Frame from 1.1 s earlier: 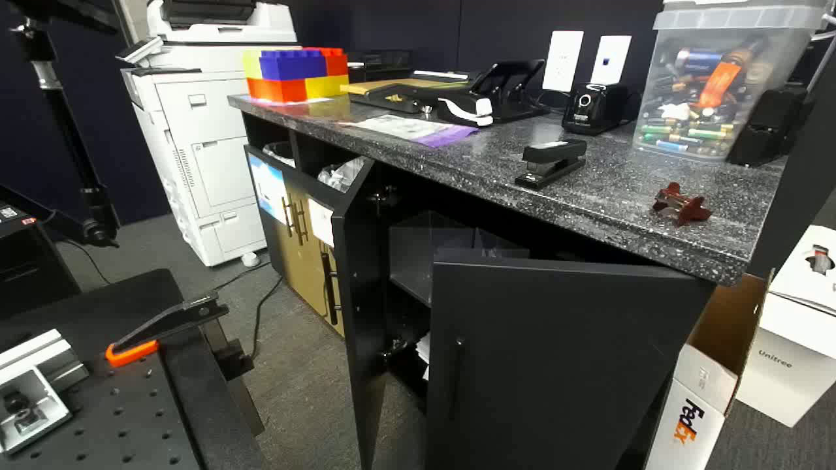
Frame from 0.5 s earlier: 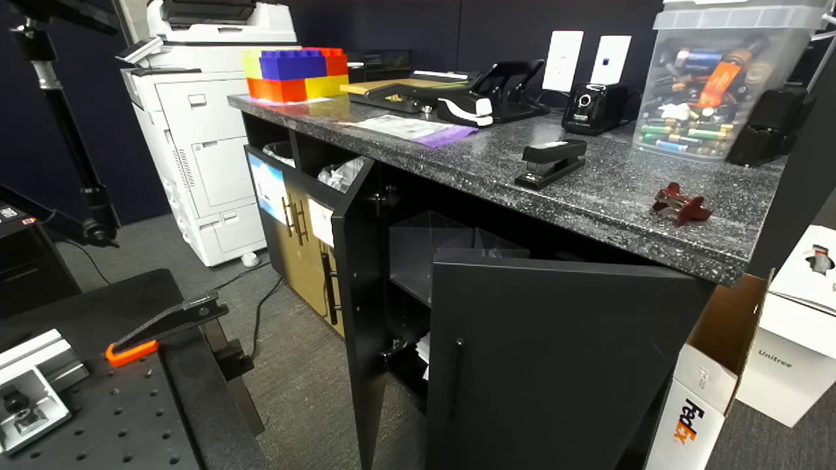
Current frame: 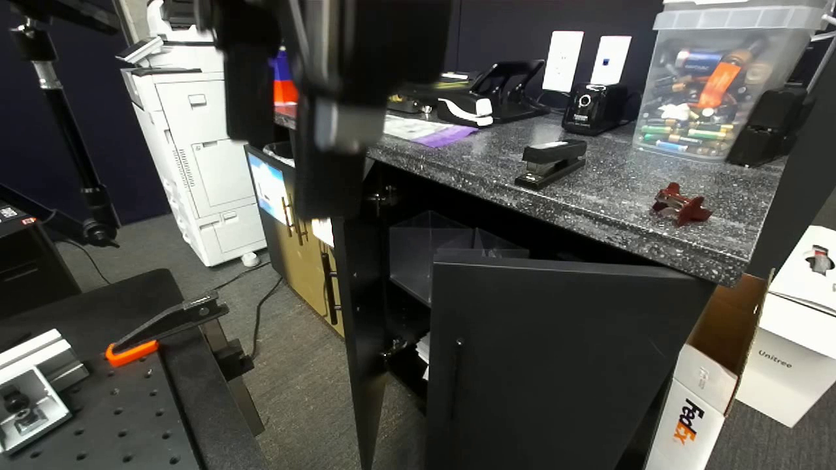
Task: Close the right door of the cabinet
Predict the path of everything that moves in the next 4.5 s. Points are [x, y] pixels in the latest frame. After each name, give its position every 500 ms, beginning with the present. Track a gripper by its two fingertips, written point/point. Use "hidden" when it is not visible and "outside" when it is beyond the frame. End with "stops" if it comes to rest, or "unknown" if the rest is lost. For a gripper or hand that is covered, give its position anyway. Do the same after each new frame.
black cabinet door: [554, 362] [554, 362] [554, 362] [554, 362] [554, 362] [554, 359] [557, 349] [562, 341] [569, 336] [571, 334]
gripper: [327, 208]/[257, 144] [399, 341]/[326, 290] [493, 381]/[407, 338] [523, 388]/[446, 352] [536, 387]/[464, 356] [560, 378]/[489, 351] [580, 370]/[514, 347] [590, 374]/[530, 350] [584, 339]/[532, 317] [555, 341]/[508, 314]

